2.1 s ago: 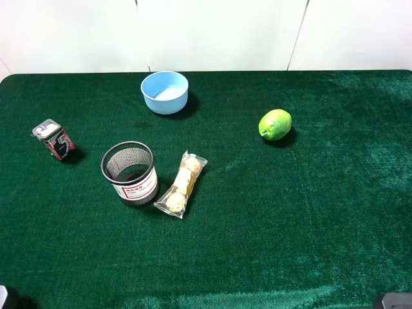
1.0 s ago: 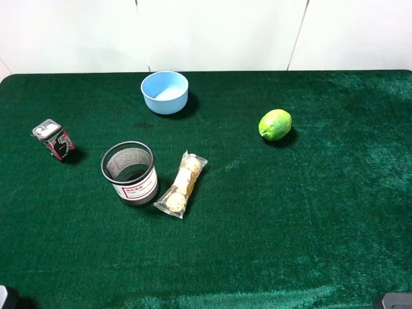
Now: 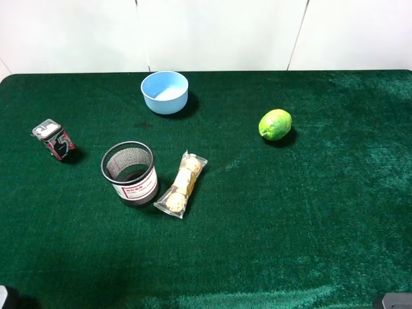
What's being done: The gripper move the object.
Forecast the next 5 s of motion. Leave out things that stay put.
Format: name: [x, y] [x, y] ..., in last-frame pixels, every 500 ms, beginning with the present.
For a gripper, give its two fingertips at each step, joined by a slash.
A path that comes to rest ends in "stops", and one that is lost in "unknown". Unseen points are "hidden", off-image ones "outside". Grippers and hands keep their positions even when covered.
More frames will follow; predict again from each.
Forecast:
black and pink gum tin: [54, 140] [54, 140] [54, 140] [54, 140] [54, 140] [54, 140] [54, 140] [54, 140] [56, 140] [51, 130] [51, 114]
black robot gripper: outside outside [35, 105]/[0, 97] [51, 120]/[2, 104] [61, 133]/[15, 117] [72, 146]/[28, 129] [75, 154]/[40, 139] [69, 154]/[50, 144] [68, 154]/[53, 146] [62, 145]/[48, 136] [63, 129]/[48, 120]

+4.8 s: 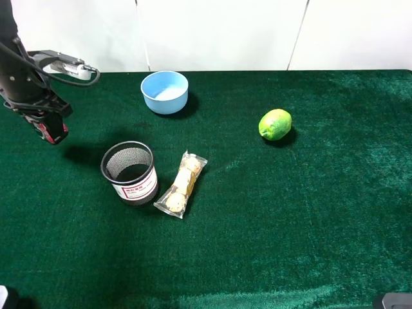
black and pink gum tin: [47, 123] [57, 100] [67, 78] [97, 60] [151, 55] [193, 67] [209, 80] [211, 91] [212, 95] [213, 98] [213, 99]
black robot gripper: [59, 138]/[44, 129] [69, 115]/[54, 106] [79, 92]/[65, 83] [109, 75]/[94, 66] [160, 70]/[147, 61] [201, 81]/[188, 72] [215, 94]/[203, 85] [217, 105]/[205, 96] [219, 109]/[204, 99] [224, 111]/[197, 96] [228, 111]/[193, 93]

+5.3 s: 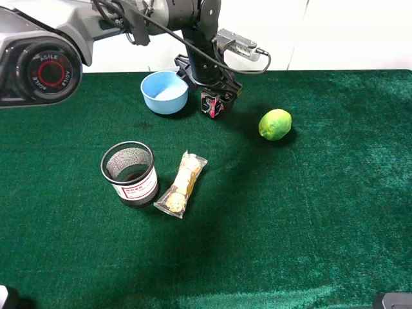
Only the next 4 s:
black robot gripper: [228, 111]/[193, 93] [228, 97]/[191, 79] [222, 62]/[178, 42] [199, 24]/[151, 4] [163, 21]/[116, 0] outside outside outside outside

